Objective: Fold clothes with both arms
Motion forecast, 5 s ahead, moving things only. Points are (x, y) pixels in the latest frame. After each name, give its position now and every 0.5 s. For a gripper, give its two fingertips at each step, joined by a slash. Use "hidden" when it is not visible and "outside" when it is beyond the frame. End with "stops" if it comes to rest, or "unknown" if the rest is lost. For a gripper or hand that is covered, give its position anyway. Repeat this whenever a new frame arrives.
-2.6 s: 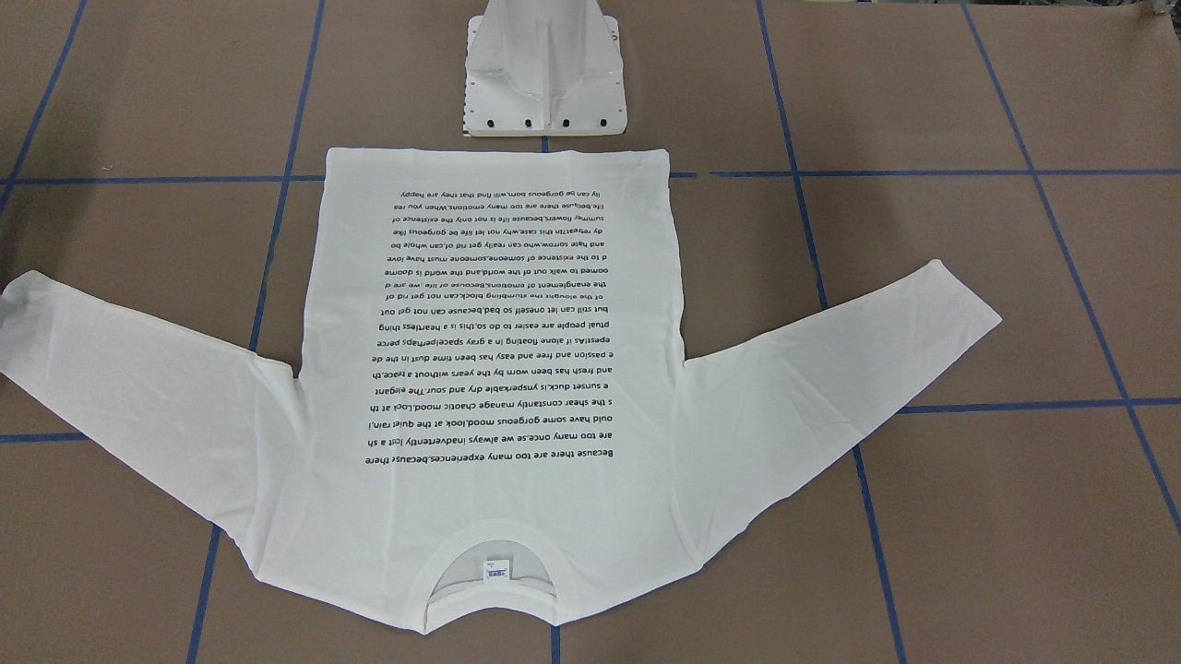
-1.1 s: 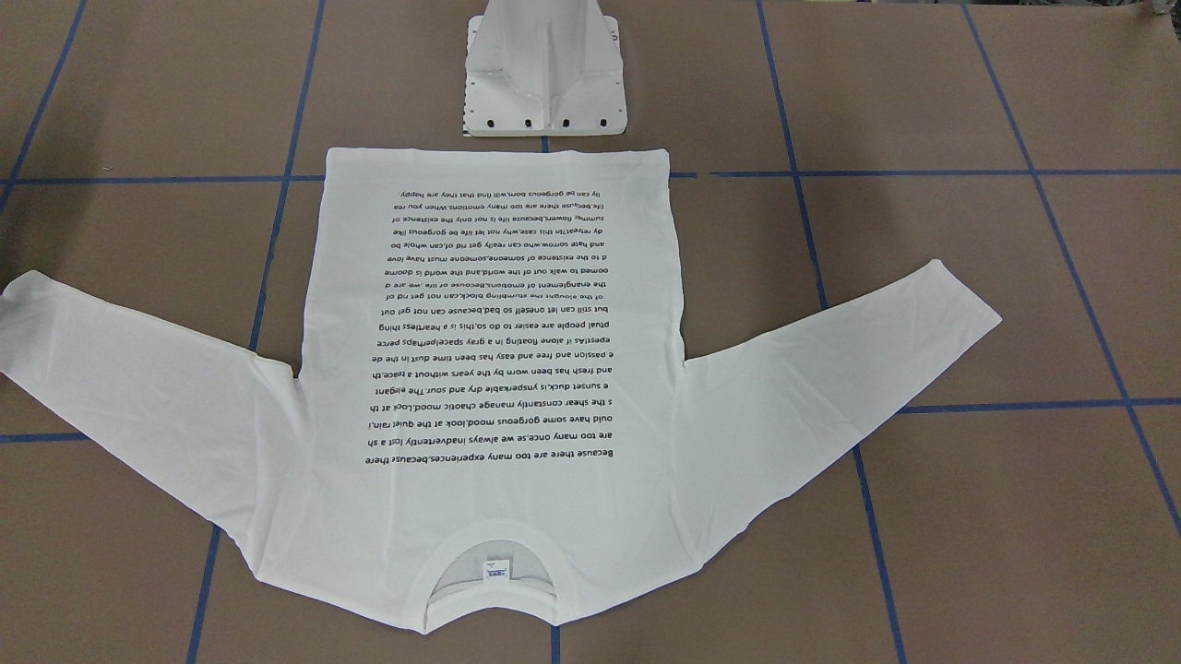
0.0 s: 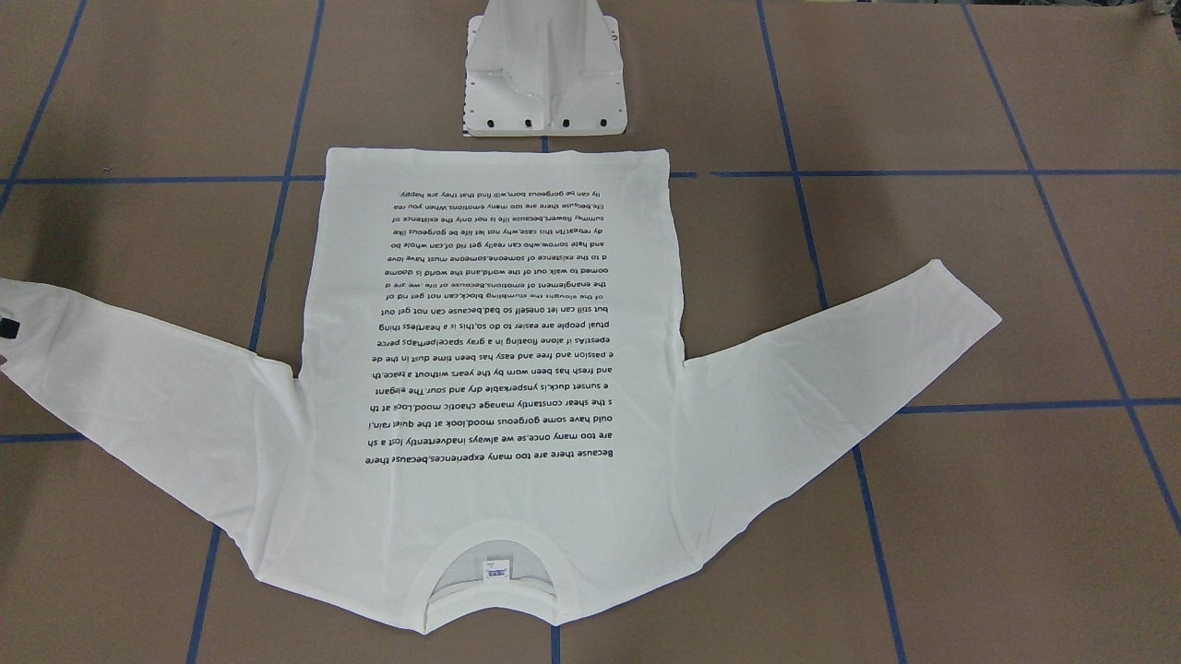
white long-sleeve printed shirt: (495, 393) (507, 394) (520, 395) (532, 394) (543, 393) stops
robot's left gripper: outside outside outside outside outside outside outside outside outside/(1148, 224) (1102, 284)/(1045, 267) (1038, 305)/(988, 292)
robot's right gripper: (16, 331)/(14, 331) (155, 362)/(154, 362) (412, 414)/(411, 413) (592, 419)/(591, 419) (649, 422)/(648, 422) (675, 413)/(674, 413) (699, 397)/(697, 397) (713, 396)/(691, 395) (721, 397)/(651, 390) (573, 380)/(511, 369) (463, 368)/(406, 353)

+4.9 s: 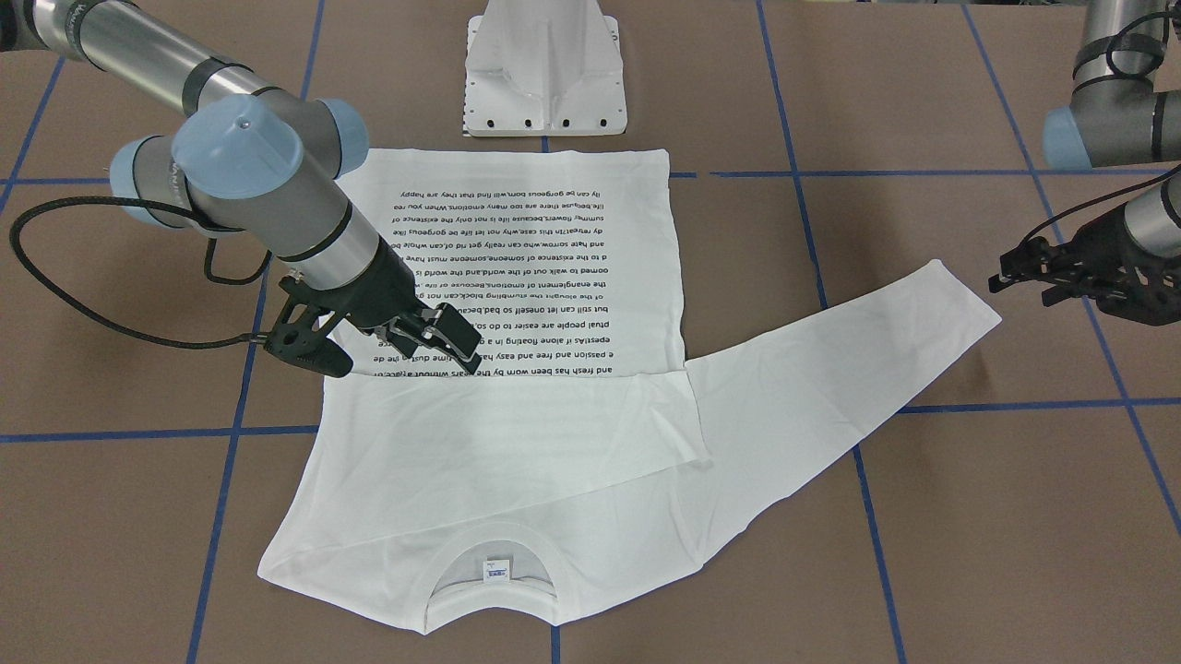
white long-sleeve printed shirt: (546, 391) (546, 391) (546, 391) (546, 391) (546, 391) (546, 391) (546, 391) (542, 392) (537, 392) (531, 393) (520, 392)
robot's left gripper: (1042, 301)/(992, 288) (1021, 314)/(975, 302) (1004, 311)/(961, 302) (1007, 313)/(966, 305) (1007, 315)/(968, 308) (1006, 316)/(968, 309) (1003, 316)/(971, 311) (984, 315)/(982, 314) (940, 301)/(939, 301) (813, 298)/(812, 297) (629, 286)/(627, 285)
robot's right gripper: (476, 368)/(418, 354) (439, 373)/(383, 357) (430, 376)/(374, 359) (427, 375)/(372, 358) (426, 375)/(371, 358) (424, 374)/(369, 357) (420, 373)/(365, 356) (419, 372)/(364, 355) (397, 368)/(342, 353) (299, 375)/(243, 363) (211, 383)/(152, 373)

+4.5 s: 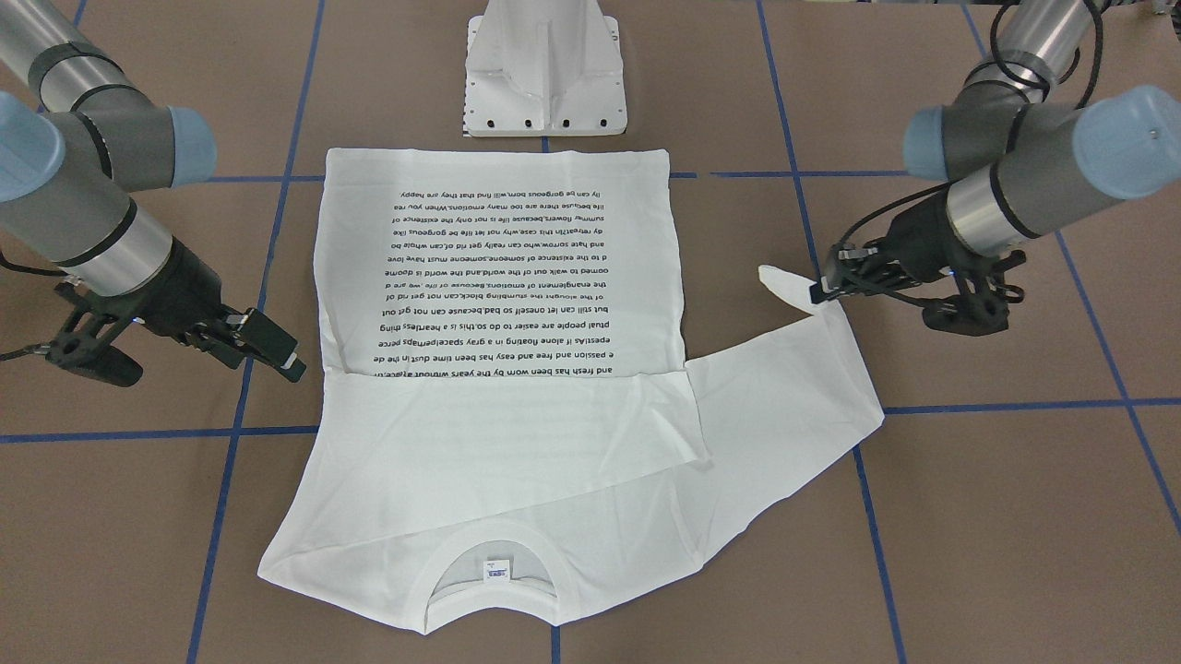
white long-sleeve printed shirt: (531, 393) (520, 392) (508, 392) (496, 391) stops
robot's left gripper: (813, 298)/(812, 297) (629, 286)/(627, 285) (464, 312)/(463, 311) (382, 298)/(380, 298) (356, 308)/(355, 308) (337, 301)/(335, 301) (320, 311)/(318, 311) (317, 320)/(314, 320) (322, 327)/(292, 321) (353, 312)/(297, 304) (480, 281)/(432, 271)
robot's right gripper: (299, 375)/(243, 363) (211, 383)/(152, 373) (179, 384)/(119, 373) (163, 383)/(102, 374) (149, 380)/(89, 370) (144, 378)/(84, 368) (141, 374)/(80, 365) (138, 375)/(78, 365) (137, 372)/(77, 361) (203, 336)/(152, 320) (297, 267)/(254, 249)

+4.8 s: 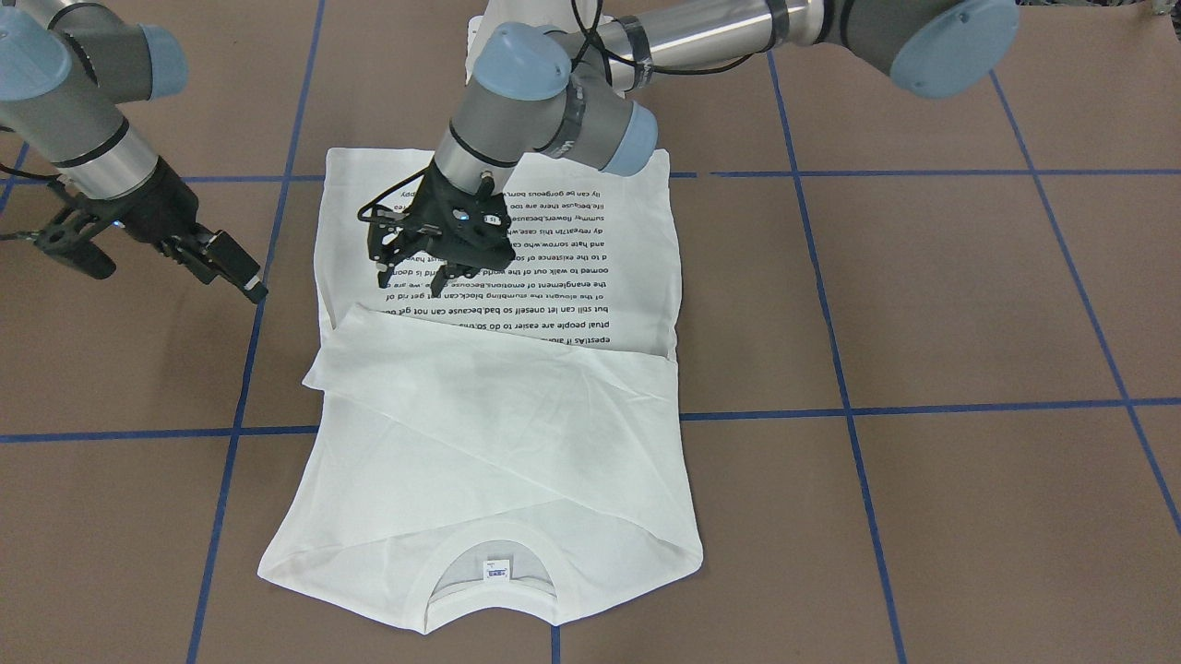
robot's left gripper: (425, 295)/(377, 286) (536, 259)/(489, 247) (579, 238)/(531, 224) (581, 234)/(534, 220) (588, 234)/(540, 220) (590, 234)/(542, 221) (590, 234)/(543, 221) (591, 234)/(543, 221) (616, 219)/(570, 208) (649, 169)/(612, 169) (672, 150)/(637, 154)
robot's right gripper: (260, 300)/(214, 282) (330, 231)/(291, 212) (344, 187)/(310, 167) (347, 165)/(312, 146) (346, 165)/(316, 147) (346, 161)/(323, 148) (347, 158)/(327, 146) (338, 155)/(334, 152) (338, 150)/(337, 150) (336, 143)/(336, 143) (337, 140)/(337, 139)

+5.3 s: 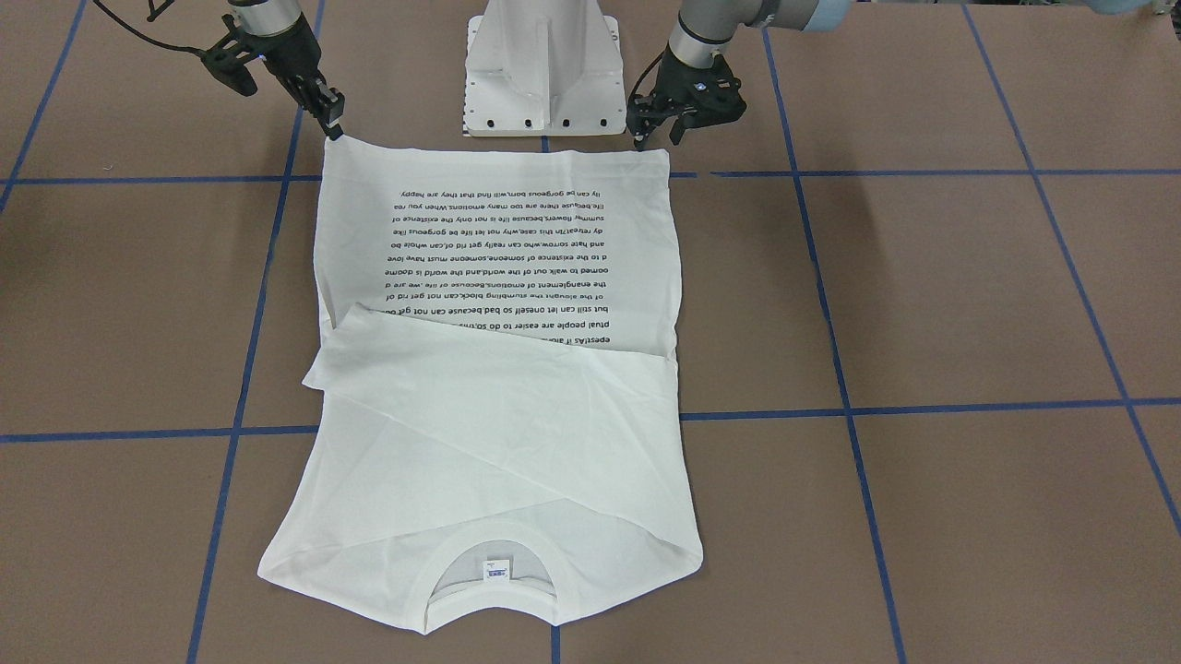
white long-sleeve printed shirt: (495, 389) (493, 389) (493, 389) (493, 388) (493, 387) (492, 386) (491, 384) (492, 385) (494, 386) (494, 393) (494, 413)
robot's left gripper: (671, 144)/(638, 150) (674, 148)/(643, 154) (673, 149)/(645, 154) (673, 150)/(645, 156) (670, 154)/(649, 158) (654, 151)/(654, 151) (642, 126)/(642, 126) (646, 80)/(645, 80) (640, 99)/(639, 99) (651, 204)/(651, 204) (689, 311)/(689, 312)
robot's right gripper: (337, 138)/(336, 138) (332, 137)/(331, 137) (331, 137)/(330, 137) (328, 137)/(328, 136) (326, 135)/(325, 135) (324, 135)/(323, 135) (323, 128)/(322, 127) (320, 111)/(319, 111) (303, 134)/(303, 134) (289, 230)/(288, 229) (278, 331)/(277, 330)

